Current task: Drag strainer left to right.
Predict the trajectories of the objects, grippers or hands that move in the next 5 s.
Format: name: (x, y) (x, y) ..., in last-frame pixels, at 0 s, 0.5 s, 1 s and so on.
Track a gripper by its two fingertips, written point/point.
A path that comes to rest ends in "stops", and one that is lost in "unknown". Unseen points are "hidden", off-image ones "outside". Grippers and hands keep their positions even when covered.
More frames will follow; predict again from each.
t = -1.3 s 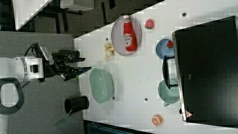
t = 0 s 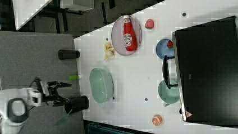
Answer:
green oval strainer: (101, 86) (102, 85) (102, 84) (103, 84) (103, 83) (104, 83) (109, 83) (116, 82) (123, 81) (129, 79) (134, 78)
robot gripper: (72, 85)/(71, 101) (83, 82)/(83, 97) (94, 79)/(95, 93) (105, 76)/(108, 90) (106, 75)/(108, 89) (107, 76)/(109, 91) (112, 76)/(114, 91) (120, 74)/(122, 91) (128, 72)/(129, 90) (134, 70)/(136, 88) (136, 68)/(138, 86)

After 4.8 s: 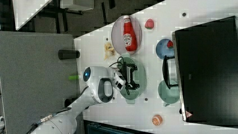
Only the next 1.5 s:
green oval strainer: (132, 78) (135, 78) (139, 78) (141, 77)
robot gripper: (137, 68)/(139, 86) (133, 69)/(136, 86) (129, 69)/(133, 86) (125, 70)/(131, 86)

